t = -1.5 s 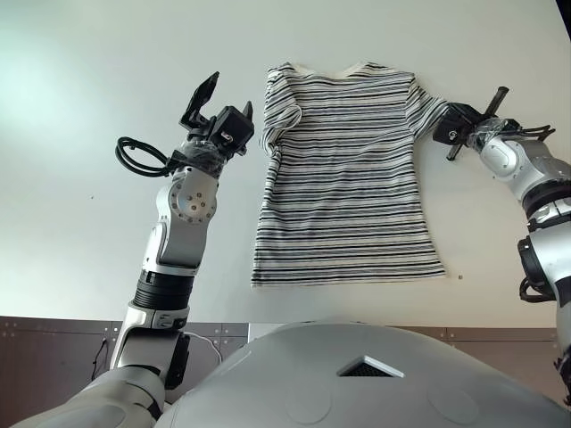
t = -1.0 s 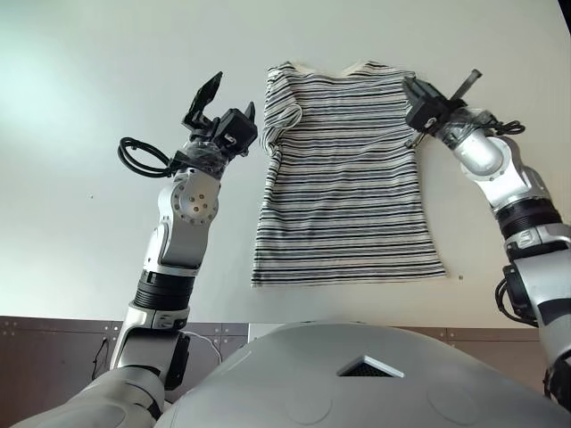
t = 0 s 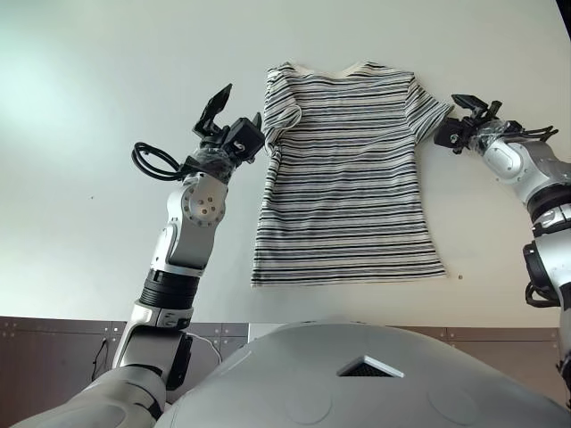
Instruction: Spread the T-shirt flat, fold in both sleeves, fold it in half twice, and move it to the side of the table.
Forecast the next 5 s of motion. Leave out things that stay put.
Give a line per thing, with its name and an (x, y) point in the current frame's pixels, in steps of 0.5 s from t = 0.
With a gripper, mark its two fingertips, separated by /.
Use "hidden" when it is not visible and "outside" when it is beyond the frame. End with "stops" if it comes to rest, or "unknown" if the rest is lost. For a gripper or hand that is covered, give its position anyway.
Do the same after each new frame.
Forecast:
black and white striped T-shirt: (346, 175) (346, 174) (346, 173) (345, 175) (343, 179) (343, 179) (343, 179) (343, 179) (343, 179) (342, 180) (332, 198)
left gripper: (231, 84)/(260, 112) (232, 85)/(260, 113) (233, 87)/(261, 115) (230, 94)/(258, 122) (224, 104)/(251, 134) (235, 187)/(247, 228) (261, 237)/(256, 277) (265, 251)/(258, 286) (260, 256)/(252, 278) (267, 266)/(264, 270) (255, 260)/(253, 263)
right gripper: (451, 95)/(440, 120) (445, 87)/(437, 103) (439, 78)/(435, 86) (427, 76)/(419, 88) (412, 77)/(396, 102) (439, 180)/(435, 209) (425, 242)/(436, 266) (417, 246)/(427, 265) (422, 257)/(426, 260) (419, 253)/(422, 258) (427, 247)/(428, 252)

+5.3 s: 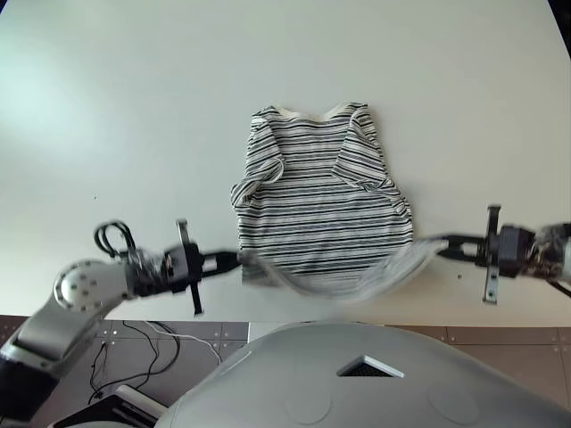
black and white striped T-shirt: (326, 209) (317, 163) (315, 145) (313, 139) (316, 151) (309, 172) (294, 193) (280, 211) (278, 210) (306, 200) (301, 200)
left gripper: (248, 256)/(247, 259) (231, 138)/(232, 141) (243, 109)/(245, 113) (172, 83)/(198, 85) (142, 89)/(178, 90) (152, 109)/(186, 110) (162, 121)/(195, 122) (166, 128)/(199, 129) (153, 115)/(188, 116) (160, 115)/(194, 117) (169, 134)/(200, 148)
right gripper: (432, 243)/(432, 248) (410, 129)/(408, 133) (396, 98)/(393, 101) (388, 71)/(373, 94) (378, 124)/(370, 155) (362, 181)/(363, 212) (343, 206)/(344, 237) (326, 215)/(325, 246) (325, 168)/(316, 201) (355, 160)/(345, 190) (352, 171)/(341, 202)

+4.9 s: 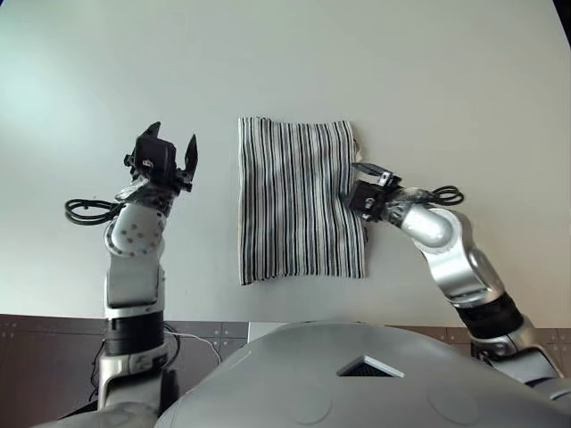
black and white striped T-shirt: (302, 200) (301, 200) (301, 200) (301, 200) (302, 198) (309, 190) (309, 175) (308, 151) (310, 126) (312, 112) (312, 111)
left gripper: (160, 121)/(194, 134) (207, 185)/(222, 205) (254, 248)/(250, 276) (256, 260)/(253, 275) (256, 264)/(253, 269) (247, 230)/(248, 234) (252, 170)/(254, 174) (251, 115)/(254, 119) (256, 82)/(259, 85) (264, 63)/(267, 66) (269, 60)/(272, 63)
right gripper: (352, 164)/(339, 194) (352, 201)/(349, 230) (352, 238)/(359, 266) (349, 241)/(354, 256) (349, 241)/(352, 246) (367, 223)/(368, 228) (368, 173)/(367, 178) (362, 127)/(361, 133) (372, 104)/(367, 112) (380, 101)/(369, 115) (373, 121)/(362, 133)

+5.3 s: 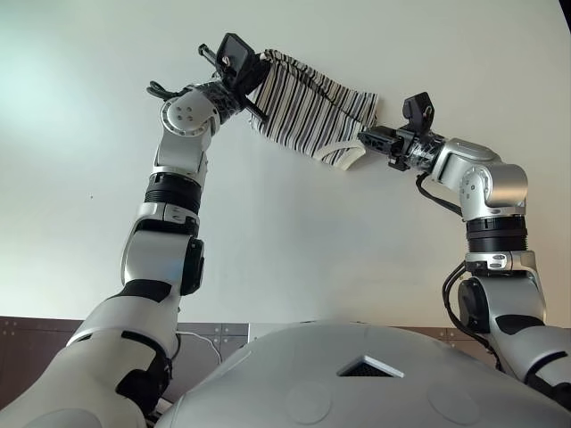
black and white striped T-shirt: (312, 111) (310, 99) (307, 77) (304, 78) (305, 78) (305, 78) (308, 89) (307, 120) (301, 161) (302, 187) (360, 161)
left gripper: (268, 62)/(270, 65) (264, 56)/(267, 60) (247, 40)/(251, 43) (213, 50)/(231, 59) (158, 78)/(192, 80) (166, 75)/(199, 76) (182, 80)/(214, 81) (173, 90)/(206, 90) (149, 108)/(183, 106) (143, 115)/(178, 113) (146, 118)/(180, 116)
right gripper: (361, 132)/(358, 136) (367, 108)/(364, 111) (363, 52)/(360, 55) (360, 62)/(352, 69) (384, 66)/(364, 85) (388, 80)/(368, 103) (372, 89)/(351, 115) (366, 91)/(344, 121) (355, 111)/(336, 141) (327, 191)/(311, 217) (361, 155)/(340, 174)

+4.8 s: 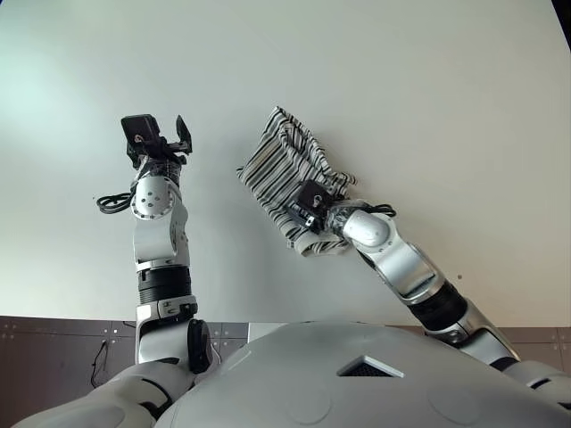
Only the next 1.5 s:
black and white striped T-shirt: (296, 183) (456, 128) (460, 124) (462, 122)
left gripper: (145, 116)/(179, 115) (147, 121)/(180, 119) (143, 54)/(181, 50) (140, 14)/(181, 9)
right gripper: (299, 183)/(282, 206) (455, 114)/(426, 127) (393, 60)/(362, 74) (356, 28)/(323, 43)

